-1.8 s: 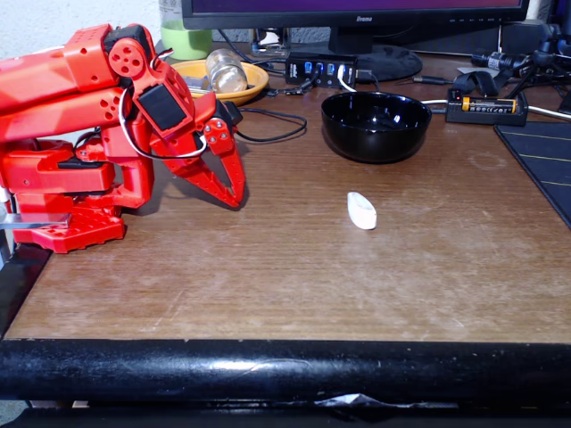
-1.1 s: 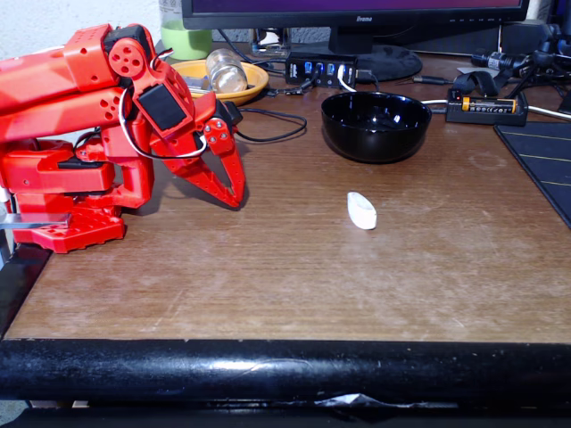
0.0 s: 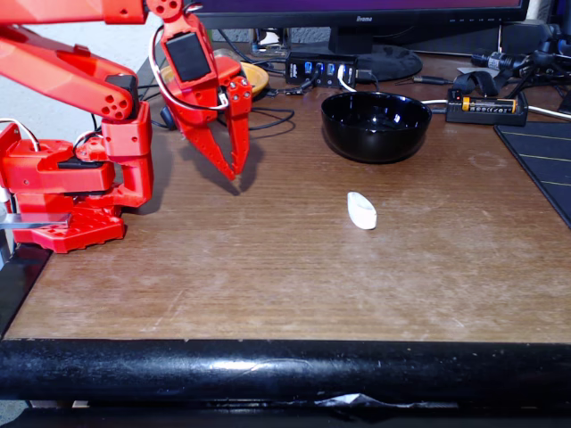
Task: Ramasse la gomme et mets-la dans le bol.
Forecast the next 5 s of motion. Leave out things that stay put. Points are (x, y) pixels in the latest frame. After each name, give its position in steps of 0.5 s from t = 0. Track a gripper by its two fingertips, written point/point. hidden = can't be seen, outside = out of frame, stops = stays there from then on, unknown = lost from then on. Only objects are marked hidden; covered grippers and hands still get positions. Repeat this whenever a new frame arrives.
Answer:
red robot gripper: (232, 179)/(237, 174) (241, 161)/(265, 156) (262, 158)/(294, 154) (291, 163)/(322, 160) (325, 151)/(358, 149) (331, 161)/(365, 160) (331, 165)/(365, 164) (343, 167)/(382, 165) (342, 173)/(386, 171) (328, 198)/(371, 199) (327, 201)/(371, 202)

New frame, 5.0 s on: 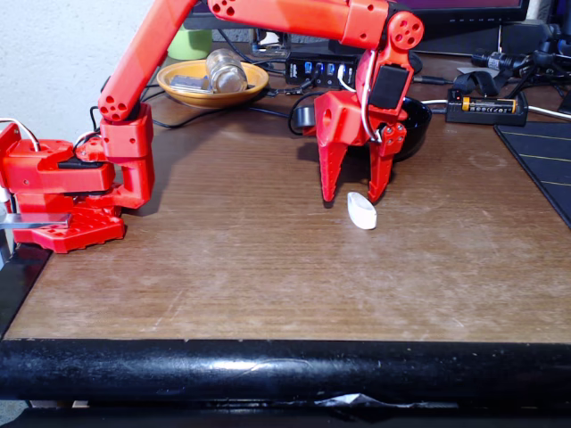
white eraser: (361, 210) (361, 210) (361, 210) (361, 210) (361, 210) (358, 212) (330, 160) (316, 84) (331, 58) (352, 73) (364, 84)
red robot gripper: (327, 201)/(371, 202) (324, 203)/(368, 203) (321, 206)/(365, 204) (325, 207)/(369, 206) (332, 212)/(374, 210) (338, 217)/(370, 212) (317, 169)/(340, 155) (307, 96)/(324, 78) (322, 69)/(336, 50) (341, 82)/(357, 65) (352, 94)/(368, 77)

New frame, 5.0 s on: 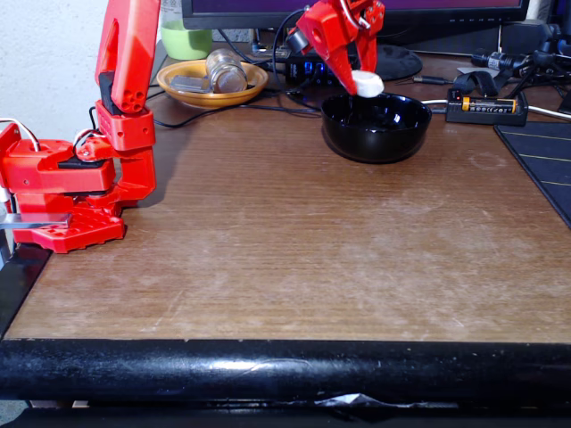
white eraser: (364, 84) (368, 70) hidden hidden hidden hidden hidden hidden hidden hidden hidden
red robot gripper: (352, 94)/(368, 77) (358, 80)/(373, 62) (359, 66)/(368, 57) (344, 82)/(348, 77) (298, 120)/(302, 114) (264, 143)/(267, 137) (251, 172)/(255, 166) (239, 201)/(243, 196) stops

